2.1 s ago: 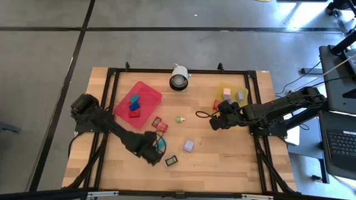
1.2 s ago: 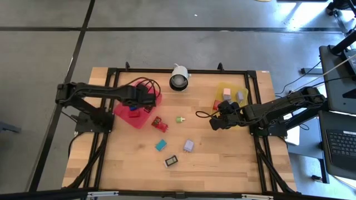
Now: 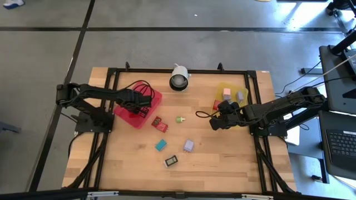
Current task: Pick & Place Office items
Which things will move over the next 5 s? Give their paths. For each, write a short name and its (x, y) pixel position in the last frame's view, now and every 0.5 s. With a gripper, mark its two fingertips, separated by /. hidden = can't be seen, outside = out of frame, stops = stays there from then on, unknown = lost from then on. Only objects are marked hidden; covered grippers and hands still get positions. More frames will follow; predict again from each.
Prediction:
robot's left gripper: (133, 108)/(136, 109) (133, 107)/(137, 110) (153, 104)/(157, 107) (173, 119)/(175, 123) (172, 133)/(172, 140) (164, 137)/(168, 146) (162, 136)/(166, 145) (161, 137)/(165, 146) (162, 139)/(164, 144) (168, 133)/(170, 138) (145, 97)/(150, 101)

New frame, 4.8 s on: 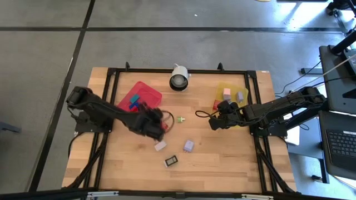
robot's left gripper: (156, 110)/(159, 115) (137, 95)/(141, 98) (142, 99)/(146, 102) (141, 100)/(146, 103) (148, 101)/(153, 105) (170, 121)/(172, 126) (174, 149)/(175, 157) (170, 145)/(173, 155) (162, 141)/(166, 151) (158, 140)/(163, 149) (158, 139)/(162, 146)

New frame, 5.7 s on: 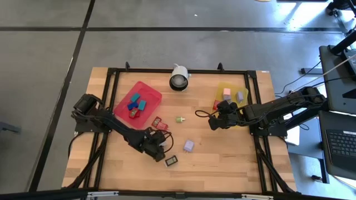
white eraser: (161, 145) (161, 131) (159, 118) (151, 107) (145, 103) hidden hidden hidden hidden hidden hidden
robot's left gripper: (161, 141)/(163, 146) (164, 132)/(167, 138) (160, 115)/(163, 121) (149, 103)/(153, 108) (143, 101)/(147, 105) (143, 100)/(147, 104) (141, 99)/(145, 103) (147, 100)/(150, 104) (146, 97)/(150, 102) (145, 97)/(150, 103) (166, 113)/(169, 118)

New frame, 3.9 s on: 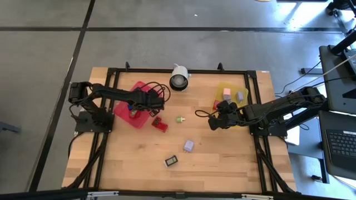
red charger plug: (162, 127) hidden hidden hidden (162, 127) hidden hidden hidden hidden hidden (181, 122)
robot's left gripper: (146, 98)/(150, 102) (146, 97)/(150, 102) (158, 106)/(162, 111) (174, 135)/(174, 143) (170, 136)/(169, 146) (167, 130)/(165, 138) (166, 125)/(165, 134) (165, 122)/(163, 131) (162, 120)/(161, 128) (169, 119)/(170, 127) (181, 120)/(183, 128)

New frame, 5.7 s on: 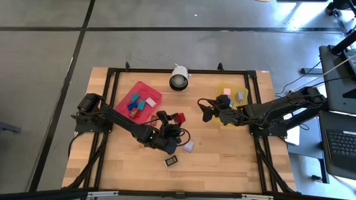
red charger plug: (180, 118) (181, 115) (180, 115) (180, 115) (179, 114) (187, 112) (214, 106) hidden hidden hidden hidden
robot's left gripper: (178, 113)/(181, 120) (179, 110)/(183, 116) (178, 108)/(182, 115) (178, 109)/(181, 116) (177, 109)/(181, 116) (177, 110)/(182, 119) (180, 117)/(183, 127) (181, 120)/(184, 130) (181, 121)/(184, 130) (181, 122)/(184, 132) (180, 124)/(183, 134)
robot's right gripper: (199, 104)/(207, 100) (192, 111)/(197, 107) (178, 116)/(184, 111) (175, 118)/(181, 112) (178, 116)/(180, 114) (184, 113)/(187, 111) (216, 107)/(220, 105) (222, 111)/(226, 109) (224, 113)/(228, 111) (222, 114)/(230, 110) (208, 119)/(214, 112)

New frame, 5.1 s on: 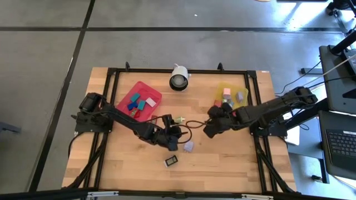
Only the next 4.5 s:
green charger plug: (180, 119) (180, 119) (180, 119) (180, 119) (182, 124) (184, 128) (185, 128) (186, 127) (190, 123) (198, 117)
robot's left gripper: (179, 123)/(181, 133) (179, 117)/(181, 126) (179, 113)/(181, 122) (179, 116)/(181, 125) (180, 119)/(180, 123) (186, 125)/(186, 130) (184, 125)/(185, 130) stops
robot's right gripper: (206, 121)/(211, 114) (205, 125)/(210, 118) (205, 125)/(210, 118) (205, 125)/(210, 117) (205, 124)/(210, 117) (198, 124)/(203, 118) (189, 129)/(194, 121) (182, 131)/(187, 123) (184, 129)/(186, 125) (191, 122)/(193, 119)

